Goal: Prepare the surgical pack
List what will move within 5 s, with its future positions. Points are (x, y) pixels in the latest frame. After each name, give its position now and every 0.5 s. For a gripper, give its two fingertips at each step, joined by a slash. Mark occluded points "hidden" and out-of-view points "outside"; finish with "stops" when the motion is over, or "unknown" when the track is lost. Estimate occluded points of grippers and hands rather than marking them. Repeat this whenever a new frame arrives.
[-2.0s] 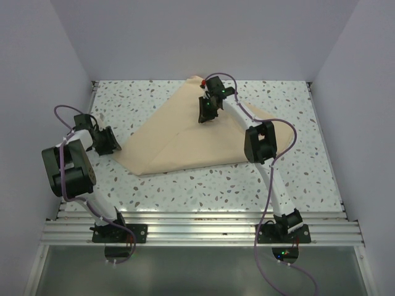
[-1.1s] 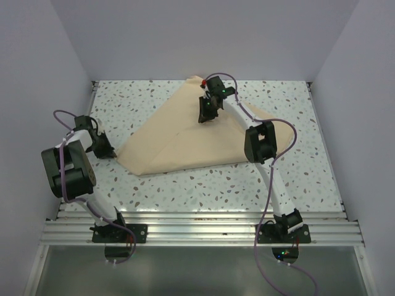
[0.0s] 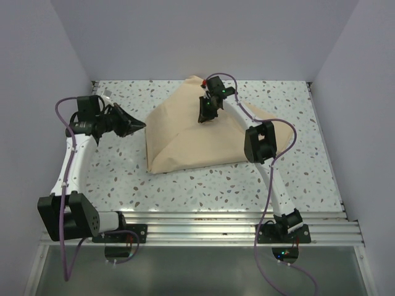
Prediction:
beige cloth: (207, 129) (215, 127) (218, 126) (218, 126) (218, 126) (218, 126) (219, 126) (220, 126) stops
robot's left gripper: (145, 124)/(145, 124) (162, 109)/(162, 109) (196, 104)/(196, 104) (215, 107)/(215, 107) (221, 111)/(221, 111) (223, 111)/(223, 111) (225, 115)/(225, 115) (230, 122)/(230, 122) (232, 125)/(232, 125) (234, 132)/(234, 132) (233, 135)/(236, 132)
robot's right gripper: (199, 123)/(200, 123) (199, 123)/(200, 123) (198, 123)/(200, 123) (197, 123)/(199, 123) (197, 123)/(199, 123) (197, 119)/(203, 122) (211, 111)/(217, 117) (216, 111)/(222, 116) stops

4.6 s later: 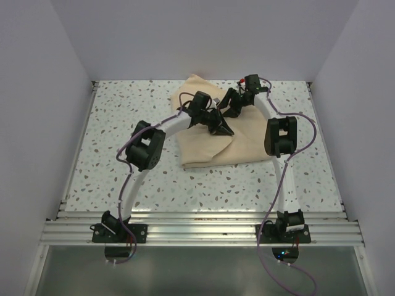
robot's left gripper: (234, 134)/(234, 134) (231, 135)/(237, 130) (216, 121)/(218, 120) (206, 146)/(206, 146) (208, 150)/(210, 150) (208, 134)/(209, 134) (162, 107)/(165, 106) (176, 117)/(179, 117) (210, 122)/(214, 123) (217, 124)/(221, 124) (229, 137)/(233, 137)
robot's right gripper: (216, 111)/(222, 116) (216, 111)/(222, 116) (218, 109)/(225, 115) (224, 101)/(229, 107) (231, 102)/(238, 107) (264, 116)/(270, 121) (266, 123)/(277, 130) (282, 127)/(295, 136) (285, 125)/(295, 133) (286, 126)/(289, 128) (284, 122)/(285, 123)

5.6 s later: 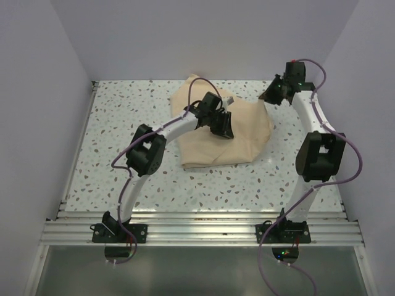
beige cloth: (217, 125) (208, 125) (209, 125) (208, 125) (206, 125) stops
robot's left gripper: (230, 137)/(233, 137) (231, 137)/(234, 137) (224, 135)/(228, 136) (183, 128)/(187, 127) (178, 150)/(182, 149) (179, 150)/(182, 149) (175, 146)/(180, 145) (163, 148)/(173, 145) (172, 142)/(180, 138) (175, 140)/(183, 135) (181, 138)/(182, 138)
robot's right gripper: (260, 98)/(261, 99) (226, 94)/(227, 94) (231, 94)/(232, 95) (226, 96)/(227, 96) (204, 108)/(205, 108) (194, 118)/(195, 118) (187, 123)/(188, 124) (176, 132)/(185, 133) (202, 113)/(214, 116) (210, 134)/(222, 137) (212, 143)/(222, 146)

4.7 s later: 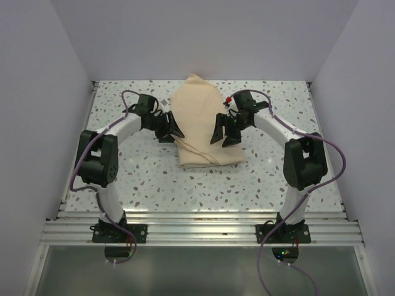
beige cloth: (204, 125) (204, 125) (204, 125) (204, 125) (204, 125) (204, 125) (204, 125) (204, 125) (204, 125) (203, 127) (200, 135)
robot's left gripper: (176, 141)/(184, 136) (184, 125)/(185, 125) (183, 129)/(183, 129) (179, 139)/(179, 139) (179, 139)/(179, 139) (179, 139)/(179, 139) (172, 139)/(177, 136) (179, 111)/(179, 110) (182, 122)/(182, 122) (182, 130)/(182, 130) (179, 140)/(179, 139)
robot's right gripper: (211, 143)/(222, 145) (212, 143)/(222, 146) (213, 146)/(222, 148) (212, 147)/(215, 147) (198, 153)/(199, 153) (206, 165)/(207, 165) (206, 135)/(207, 135) (220, 103)/(220, 104) (218, 115)/(218, 115) (218, 127)/(218, 127) (213, 139)/(213, 139)

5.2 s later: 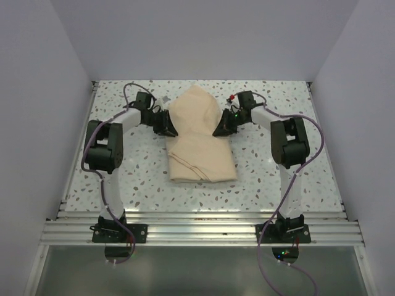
robot's left gripper: (176, 135)/(178, 134) (186, 122)/(187, 122) (194, 141)/(195, 141) (187, 134)/(189, 134) (184, 139)/(186, 138) (176, 123)/(178, 122) (176, 123)/(177, 121) (175, 109)/(177, 107) (173, 111)/(176, 108) (170, 125)/(173, 124) (178, 145)/(179, 144)
robot's right gripper: (213, 134)/(214, 135) (204, 121)/(205, 121) (197, 140)/(198, 140) (208, 130)/(209, 130) (217, 130)/(217, 130) (208, 118)/(209, 119) (206, 115)/(207, 116) (205, 102)/(206, 103) (211, 103)/(212, 104) (219, 122)/(220, 123) (220, 140)/(221, 140)

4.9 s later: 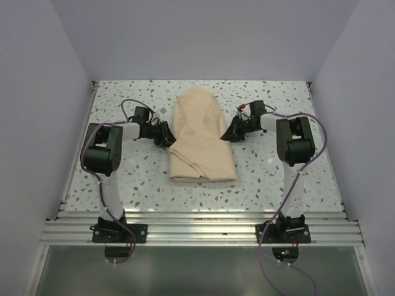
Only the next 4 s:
beige cloth: (201, 138) (200, 138) (200, 138) (200, 138) (200, 138) (200, 138) (200, 141) (201, 144) (201, 153)
robot's left gripper: (178, 145)/(179, 144) (176, 129)/(179, 128) (173, 120)/(177, 118) (165, 112)/(172, 110) (170, 107)/(174, 105) (175, 103)/(175, 103) (175, 100)/(175, 100) (171, 117)/(171, 117) (171, 137)/(171, 137)
robot's right gripper: (220, 140)/(221, 140) (220, 121)/(222, 122) (216, 110)/(223, 115) (215, 104)/(224, 110) (211, 102)/(217, 106) (213, 105)/(213, 105) (216, 99)/(216, 99) (222, 124)/(222, 124) (226, 138)/(226, 138)

